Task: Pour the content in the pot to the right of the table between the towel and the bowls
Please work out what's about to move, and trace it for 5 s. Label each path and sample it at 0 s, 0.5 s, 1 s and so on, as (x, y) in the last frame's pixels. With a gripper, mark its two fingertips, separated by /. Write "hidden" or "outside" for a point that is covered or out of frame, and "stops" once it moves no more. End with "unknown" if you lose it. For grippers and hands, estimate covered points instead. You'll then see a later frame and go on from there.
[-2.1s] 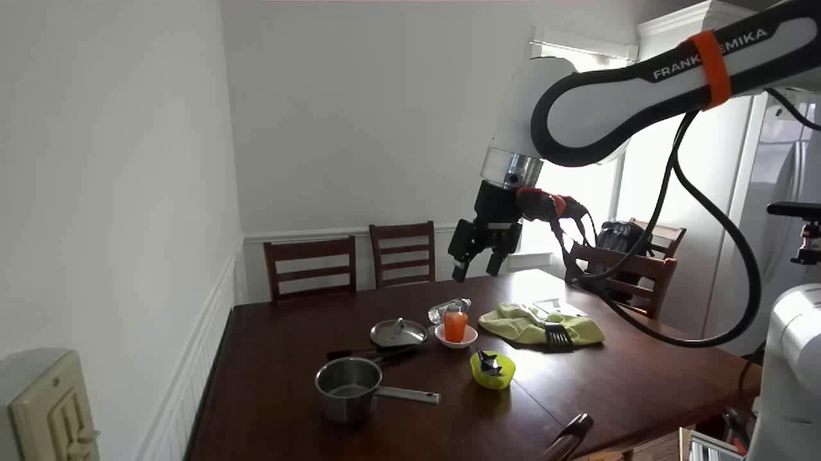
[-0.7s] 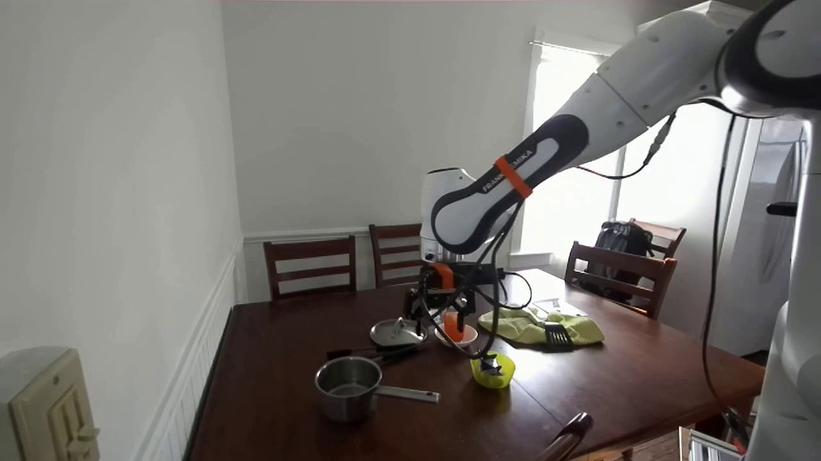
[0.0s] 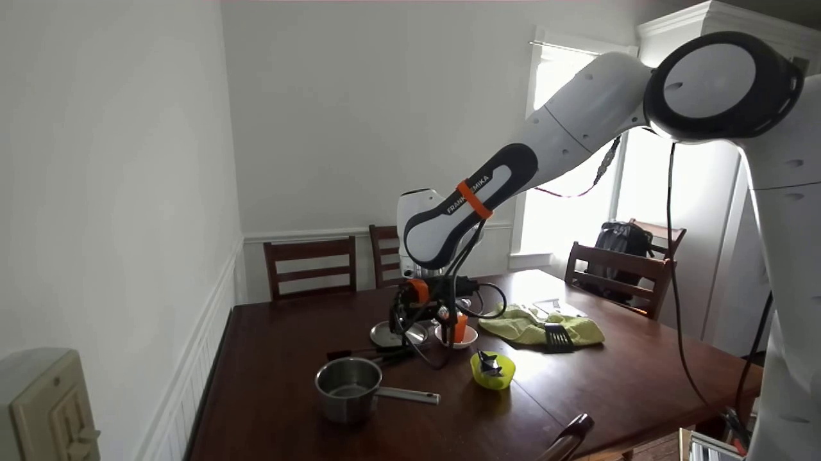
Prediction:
steel saucepan: (354, 389) (354, 389) (352, 392) (348, 393) (349, 393) (360, 365) (405, 318) (439, 300) (479, 283) (541, 274) (588, 308)
gripper: (443, 340)/(406, 346) (411, 358)/(378, 360) (378, 374)/(348, 376) (375, 392)/(361, 394) (372, 391)/(370, 391) (375, 361)/(374, 361) (431, 304)/(430, 305) (457, 294)/(455, 295) (495, 260)/(493, 261) (558, 257)/(557, 258) (604, 291)/(603, 292)

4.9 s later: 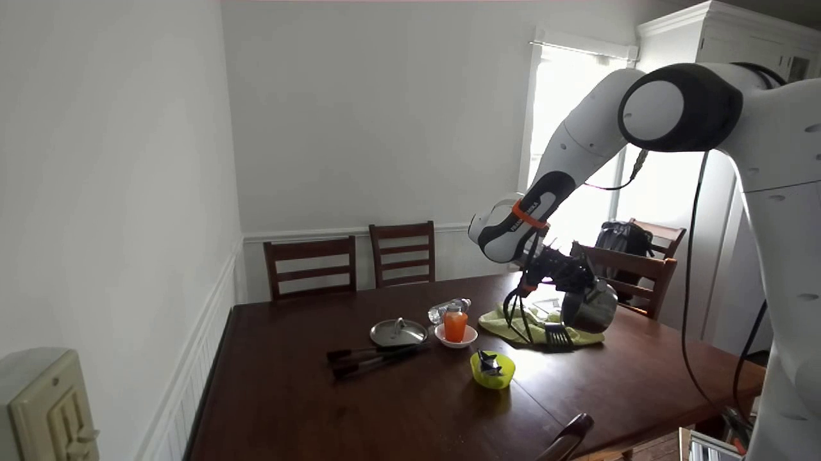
steel saucepan: (589, 307) (585, 315) (580, 312) (565, 298) (553, 289) (557, 270) (537, 258) (479, 261) (442, 279) (441, 311) (448, 330)
gripper: (602, 287)/(602, 288) (599, 294)/(598, 295) (586, 293)/(586, 294) (566, 278)/(565, 279) (550, 267)/(550, 268) (566, 247)/(565, 248) (561, 239)/(560, 240) (505, 245)/(504, 245) (449, 269)/(448, 269) (466, 302)/(465, 303) (458, 324)/(457, 324)

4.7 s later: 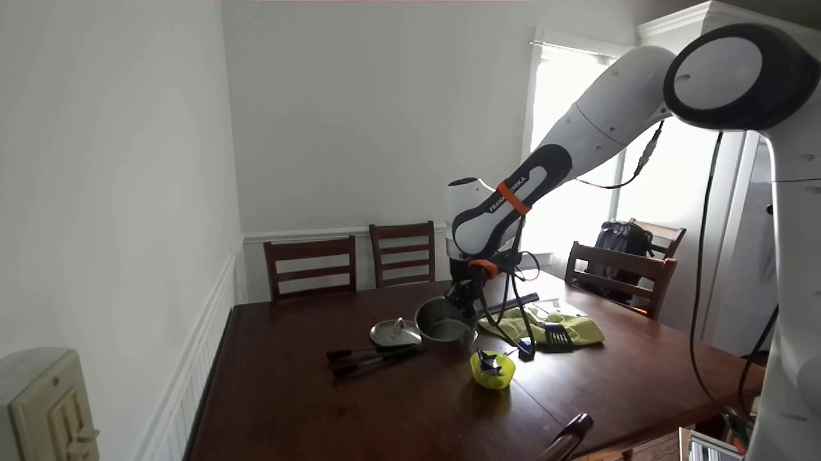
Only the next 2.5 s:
steel saucepan: (452, 325) (444, 335) (421, 362) (415, 376) (415, 384) (414, 387)
gripper: (467, 315)/(466, 316) (458, 325)/(456, 326) (428, 356)/(427, 356) (430, 372)/(429, 372) (433, 369)/(427, 371) (432, 338)/(414, 343)

